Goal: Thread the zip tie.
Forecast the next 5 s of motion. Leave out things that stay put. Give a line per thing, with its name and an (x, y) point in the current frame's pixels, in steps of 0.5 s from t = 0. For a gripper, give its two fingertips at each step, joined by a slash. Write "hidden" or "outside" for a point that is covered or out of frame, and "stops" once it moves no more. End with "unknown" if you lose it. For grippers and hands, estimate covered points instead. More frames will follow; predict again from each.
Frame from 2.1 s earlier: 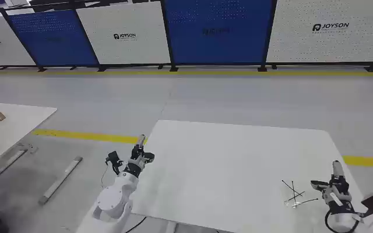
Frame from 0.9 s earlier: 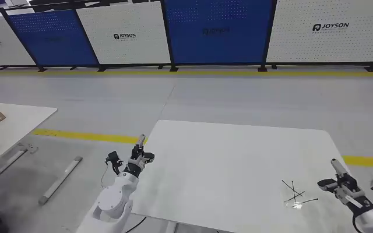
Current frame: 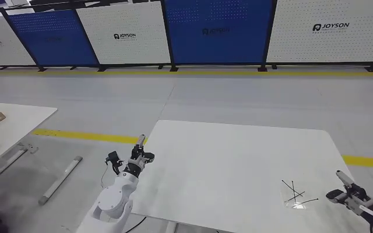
black zip tie: (305, 202) (305, 202) (305, 202) (305, 202) (305, 202) (305, 202) (305, 201) (306, 200) (313, 198) (312, 195) (294, 187)
robot's right gripper: (339, 171)/(329, 192) (333, 185)/(331, 204) (325, 187)/(325, 205) (322, 188)/(322, 206) (319, 191)/(320, 204) (315, 193)/(317, 200) (315, 193)/(317, 200) (317, 197)/(317, 197) (329, 191)/(329, 191) (328, 191)/(328, 191) (308, 183)/(308, 183)

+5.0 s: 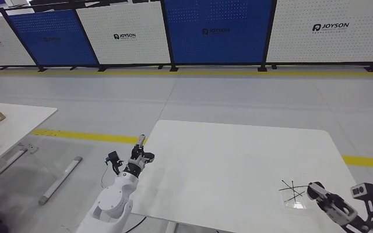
black zip tie: (294, 187) (288, 186) (290, 165) (290, 165) (286, 163) (270, 159) (258, 163) (248, 165) (242, 167) (231, 169) (227, 172)
robot's left gripper: (150, 153)/(143, 134) (150, 153)/(143, 134) (150, 153)/(143, 134) (165, 154)/(159, 135) (181, 167)/(184, 149) (201, 179)/(199, 159) (201, 179)/(198, 157) (210, 181)/(204, 159) (217, 186)/(217, 167) (229, 189)/(228, 169) (229, 179)/(225, 160)
robot's right gripper: (308, 183)/(308, 183) (303, 182)/(303, 182) (308, 164)/(308, 164) (306, 165)/(306, 165) (305, 164)/(305, 165) (278, 160)/(278, 160) (277, 161)/(277, 161) (260, 164)/(260, 164) (253, 165)/(253, 165) (243, 166)/(243, 167) (237, 170)/(237, 170)

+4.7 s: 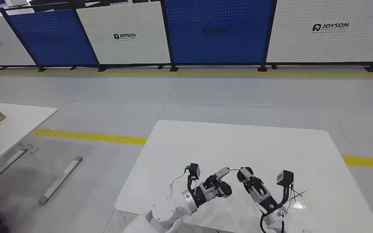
black zip tie: (229, 170) (226, 173) (225, 173) stops
robot's left gripper: (230, 186)/(228, 167) (229, 179)/(225, 160) (226, 174)/(220, 155) (225, 171)/(220, 155) (227, 169)/(226, 162) (230, 174)/(230, 169) (229, 172)/(229, 171) (228, 170)/(228, 167) (229, 171)/(229, 170) (229, 171)/(229, 170) (224, 171)/(224, 171)
robot's right gripper: (240, 168)/(240, 168) (237, 170)/(237, 170) (237, 170)/(237, 170) (237, 170)/(237, 170) (237, 170)/(237, 170) (237, 170)/(237, 170) (237, 170)/(237, 170) (237, 170)/(237, 170) (237, 170)/(237, 170) (236, 170)/(236, 170) (254, 166)/(245, 175)

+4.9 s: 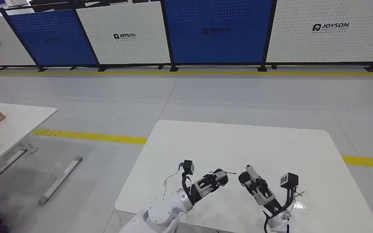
black zip tie: (223, 172) (219, 172) (214, 165) (210, 157) (205, 155) (198, 152) (197, 150) (202, 156) (206, 167) (207, 172) (205, 165)
robot's left gripper: (227, 171)/(227, 171) (222, 171)/(222, 171) (217, 161)/(217, 161) (216, 159)/(215, 159) (205, 152)/(204, 152) (202, 147)/(202, 147) (198, 148)/(198, 148) (206, 157)/(206, 156) (210, 164)/(210, 164) (211, 171)/(211, 171) (212, 170)/(212, 170)
robot's right gripper: (248, 166)/(242, 173) (259, 167)/(246, 178) stops

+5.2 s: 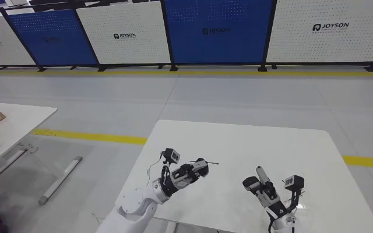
black zip tie: (204, 162) (196, 160) (194, 161) (201, 163) (204, 163) (204, 164) (204, 165) (209, 166) stops
robot's left gripper: (208, 161)/(208, 161) (200, 159)/(199, 159) (197, 160)/(196, 160) (205, 160)/(205, 160) (208, 162)/(207, 162) (209, 163)/(209, 163) (207, 163)/(207, 163) (213, 166)/(213, 166) (214, 165)/(214, 165) (211, 163)/(211, 163) (216, 163)/(216, 163)

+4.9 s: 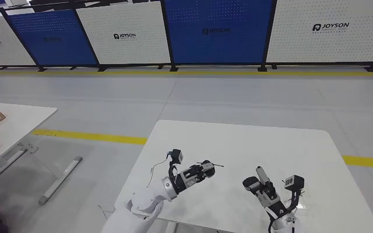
robot's right gripper: (259, 167)/(246, 178) (259, 167)/(246, 178) (260, 166)/(248, 176) (293, 160)/(290, 173) (289, 162)/(294, 175) (297, 169)/(318, 182) (297, 169)/(318, 182) (290, 180)/(321, 188) (290, 184)/(323, 189) (287, 197)/(319, 197) (286, 191)/(320, 192)

